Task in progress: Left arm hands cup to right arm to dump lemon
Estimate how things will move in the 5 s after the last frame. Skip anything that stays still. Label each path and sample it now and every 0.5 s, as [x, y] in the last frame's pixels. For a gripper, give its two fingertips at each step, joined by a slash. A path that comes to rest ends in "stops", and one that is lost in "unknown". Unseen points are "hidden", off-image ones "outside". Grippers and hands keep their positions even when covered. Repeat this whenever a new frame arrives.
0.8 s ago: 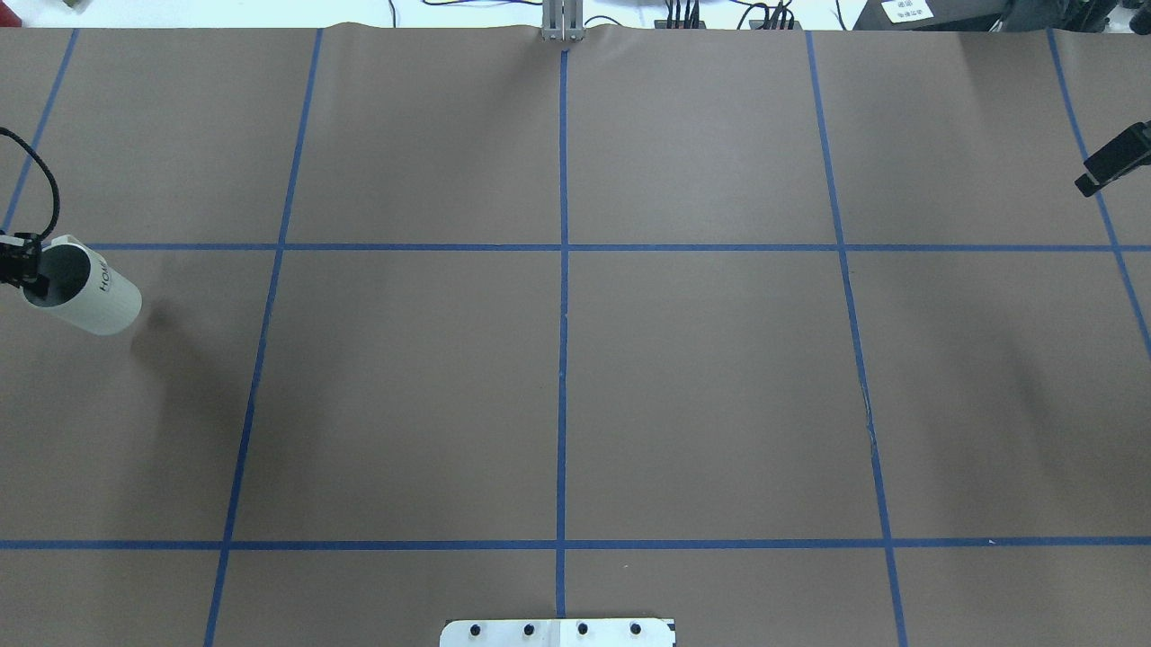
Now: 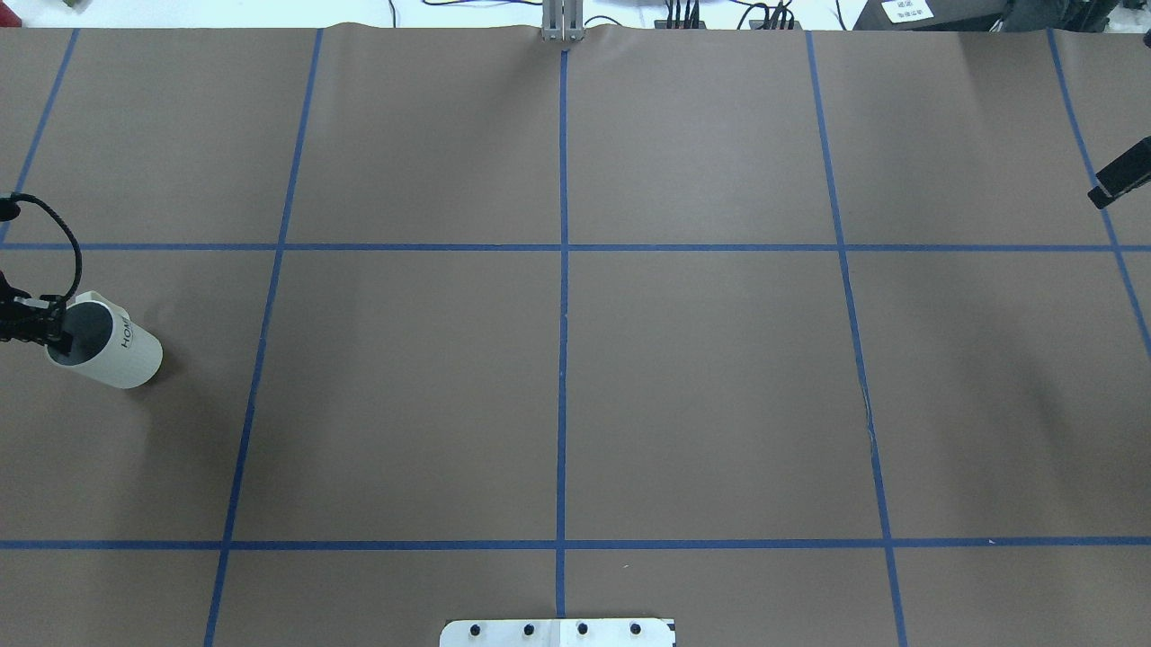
robot's left gripper: [60, 355]/[62, 355] [46, 358]/[79, 356] outside/[47, 325] outside outside outside outside stops
robot's right gripper: [1101, 197]/outside [1103, 198]/outside [1117, 201]/outside outside outside outside outside outside outside outside outside

